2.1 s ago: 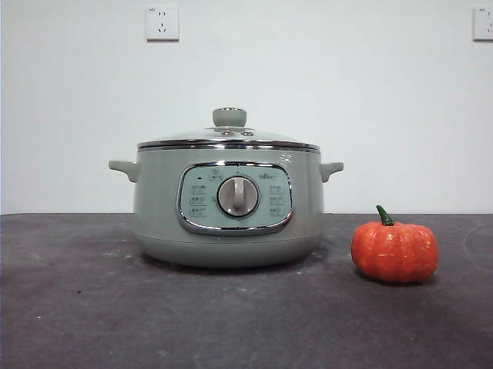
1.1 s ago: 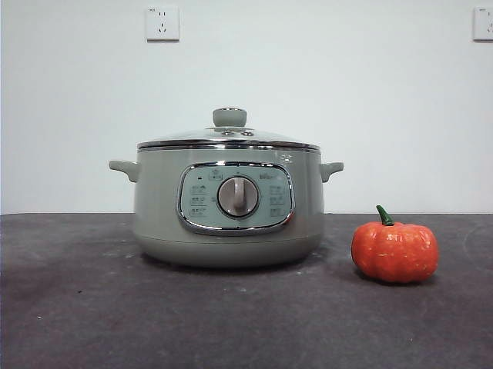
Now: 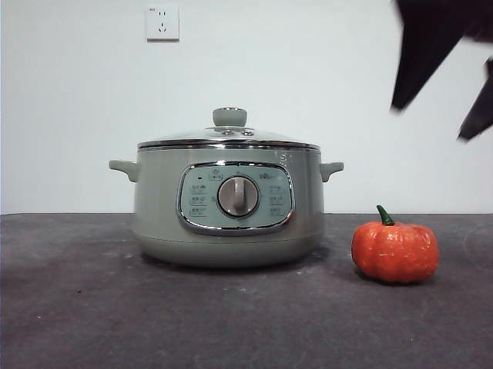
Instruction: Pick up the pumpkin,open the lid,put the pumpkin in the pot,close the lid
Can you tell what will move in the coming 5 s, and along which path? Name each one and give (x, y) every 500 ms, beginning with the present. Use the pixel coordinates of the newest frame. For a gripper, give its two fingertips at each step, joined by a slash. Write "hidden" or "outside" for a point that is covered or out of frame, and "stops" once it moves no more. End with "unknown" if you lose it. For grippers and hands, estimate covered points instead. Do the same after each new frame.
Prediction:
orange toy pumpkin: (395, 249) (395, 249) (400, 249) (431, 81) (459, 3) (464, 2) (464, 1) (463, 0) (430, 5) (292, 57) hidden
glass pot lid with knob: (228, 133) (228, 133) (228, 133) (228, 133) (228, 133) (228, 133) (228, 133) (228, 133) (200, 52) hidden hidden
left gripper: outside outside outside outside (181, 75)/(223, 48) (213, 125)/(256, 115) (220, 125)/(247, 121) (220, 125)/(247, 121) (194, 34)/(221, 27) outside outside
right gripper: (396, 108)/(462, 138) (364, 235)/(429, 233) (369, 254)/(431, 248) (395, 79)/(469, 87) outside outside outside outside outside (262, 50)/(316, 72) (215, 177)/(262, 184)

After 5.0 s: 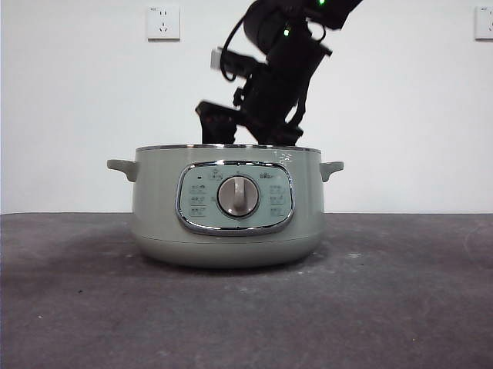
glass pot lid with knob: hidden hidden hidden (188, 71) (216, 110) (224, 127) (227, 130) stops
left gripper: outside outside outside (183, 49)/(211, 44) (209, 95)/(236, 90) (217, 113)/(244, 109) (219, 118)/(246, 114) (217, 123)/(245, 120) (208, 105)/(241, 96) (188, 61)/(232, 38) outside
right gripper: (216, 176)/(262, 183) (210, 194)/(264, 198) outside outside outside outside outside outside outside outside outside

